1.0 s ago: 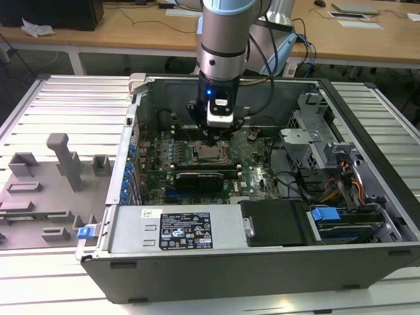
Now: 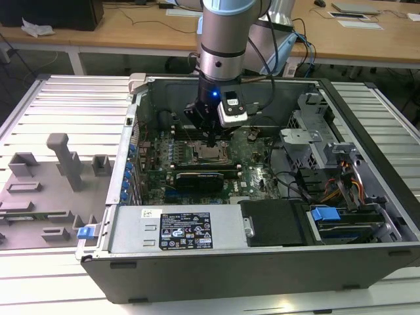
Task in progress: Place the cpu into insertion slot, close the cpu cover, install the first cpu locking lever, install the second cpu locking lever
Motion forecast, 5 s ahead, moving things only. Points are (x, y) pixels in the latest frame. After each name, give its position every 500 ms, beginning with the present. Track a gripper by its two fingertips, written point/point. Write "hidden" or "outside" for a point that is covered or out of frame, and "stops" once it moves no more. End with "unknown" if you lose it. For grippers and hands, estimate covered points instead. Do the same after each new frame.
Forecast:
gripper: (212, 146)/(212, 146) (212, 146)/(212, 146) (212, 146)/(212, 146) (212, 147)/(212, 147) (212, 148)/(211, 148) (208, 149)/(208, 149) (205, 151)/(205, 151) (203, 151)/(203, 151) (202, 153)/(202, 153) (200, 154)/(200, 154) (199, 155)/(198, 155)

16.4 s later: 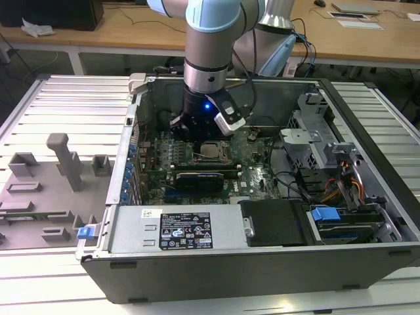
gripper: (197, 153)/(197, 153) (198, 151)/(197, 151) (198, 151)/(198, 151) (198, 150)/(198, 151) (198, 151)/(198, 151) (200, 151)/(200, 151) (200, 150)/(200, 150) (202, 150)/(202, 150) (205, 151)/(205, 151) (210, 151)/(210, 151) (211, 147)/(210, 148)

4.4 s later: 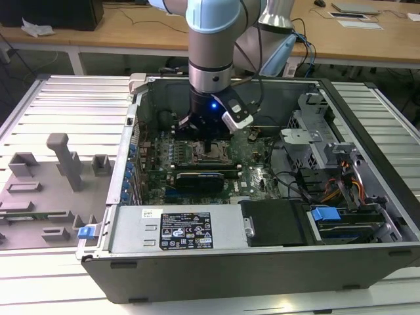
gripper: (209, 151)/(209, 151) (211, 148)/(210, 149) (211, 144)/(211, 144) (211, 144)/(211, 144) (211, 144)/(211, 144) (211, 144)/(211, 144) (211, 144)/(211, 144) (211, 142)/(211, 142) (212, 137)/(212, 137) stops

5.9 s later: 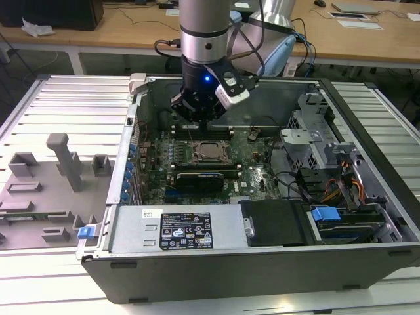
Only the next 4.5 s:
gripper: (202, 134)/(202, 134) (198, 134)/(198, 134) (193, 134)/(192, 134) (188, 134)/(188, 134) (186, 133)/(185, 133) (183, 130)/(183, 130) (181, 125)/(181, 125) (180, 122)/(180, 122) (185, 123)/(185, 123) (191, 123)/(191, 123)

